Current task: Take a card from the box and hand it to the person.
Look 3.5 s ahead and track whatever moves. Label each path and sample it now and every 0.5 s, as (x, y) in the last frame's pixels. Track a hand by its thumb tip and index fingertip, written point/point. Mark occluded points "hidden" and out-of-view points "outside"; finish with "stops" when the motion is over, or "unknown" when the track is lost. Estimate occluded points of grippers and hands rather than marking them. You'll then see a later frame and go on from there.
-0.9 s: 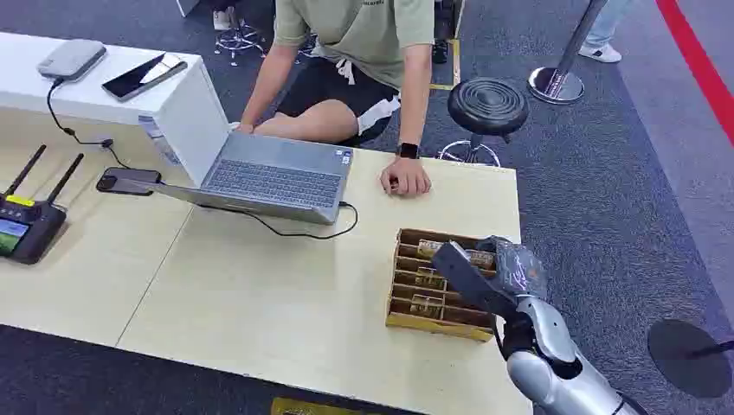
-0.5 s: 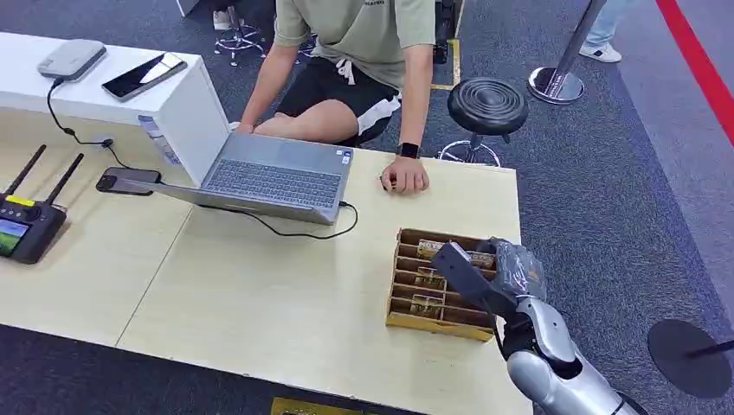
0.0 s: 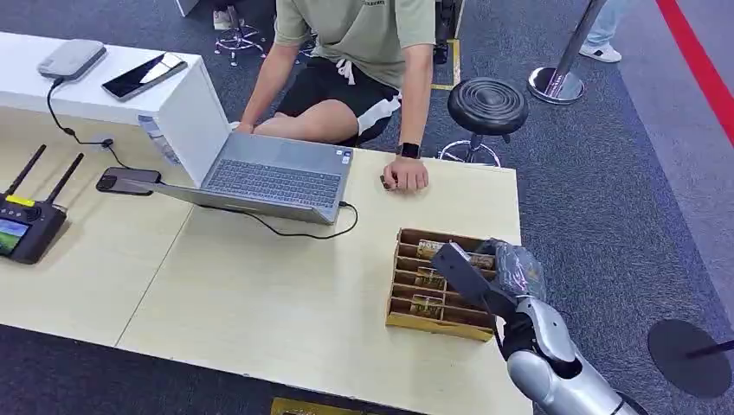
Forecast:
gold wrapped card: (478, 260) (479, 265) (471, 251) (462, 237) (442, 201) (441, 177) (439, 178) (432, 182)
robot hand: (475, 273)/(474, 251) (477, 274)/(474, 257) (469, 260)/(464, 242) (460, 246)/(454, 226) (442, 212)/(436, 190) (441, 190)/(434, 167) (440, 191)/(435, 169) (440, 198)/(436, 156)
human hand on the right: (391, 187)/(400, 189) (391, 187)/(400, 190) (390, 182)/(397, 189) (388, 177)/(394, 188) (389, 181)/(393, 191) (405, 164)/(427, 170) (418, 168)/(440, 169) (417, 172)/(444, 185)

